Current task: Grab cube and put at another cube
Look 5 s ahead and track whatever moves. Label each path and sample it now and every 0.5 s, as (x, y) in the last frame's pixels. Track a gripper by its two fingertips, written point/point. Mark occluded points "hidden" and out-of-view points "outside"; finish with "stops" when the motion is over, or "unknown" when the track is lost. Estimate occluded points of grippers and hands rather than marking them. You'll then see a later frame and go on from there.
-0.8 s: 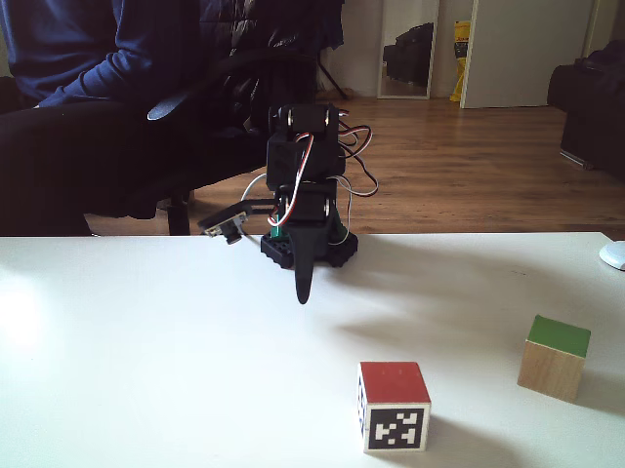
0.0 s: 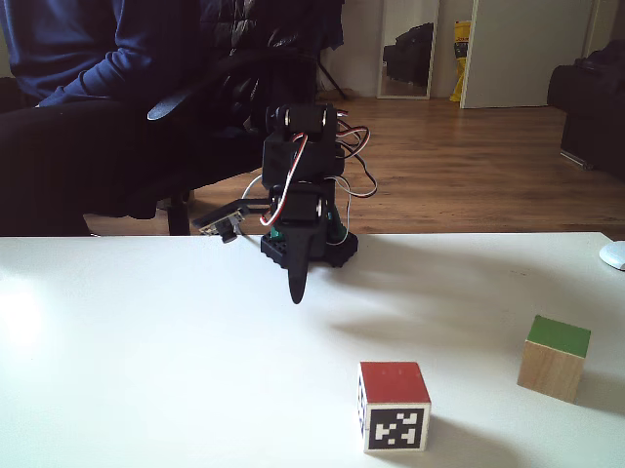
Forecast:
wooden cube with green top: (554, 358) (554, 358) (554, 358) (554, 358) (554, 358) (554, 358) (558, 360) (563, 362) (559, 363) (547, 303) (477, 287)
gripper: (299, 304)/(299, 304) (330, 266)/(330, 266) (399, 236)/(434, 235) (462, 266)/(547, 275) (506, 282)/(605, 298) (520, 308)/(623, 331) (537, 331)/outside (542, 345)/outside (538, 349)/(590, 366) (533, 300)/(585, 315) (410, 252)/(443, 264)

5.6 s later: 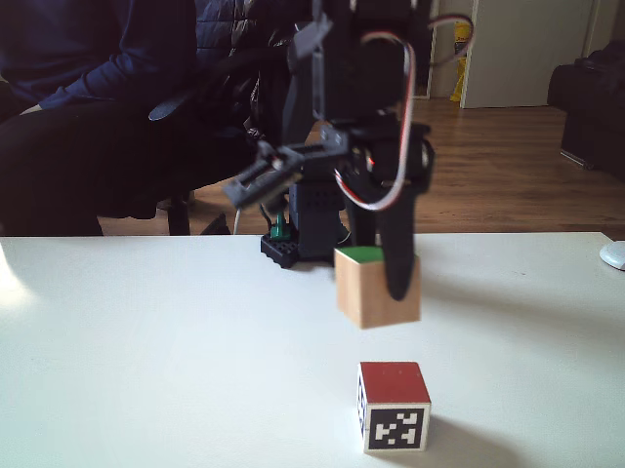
wooden cube with green top: (377, 286) (395, 320) (394, 340) (394, 347) (395, 354) stops
gripper: (375, 279)/(394, 300) (391, 310)/(410, 338) (390, 327)/(408, 358) (390, 336)/(408, 369) (390, 334)/(415, 381) (410, 246)/(447, 270) (376, 157)/(381, 146) (331, 264)/(331, 264) (342, 302)/(342, 302) (317, 303)/(317, 303) (316, 303)/(316, 303)

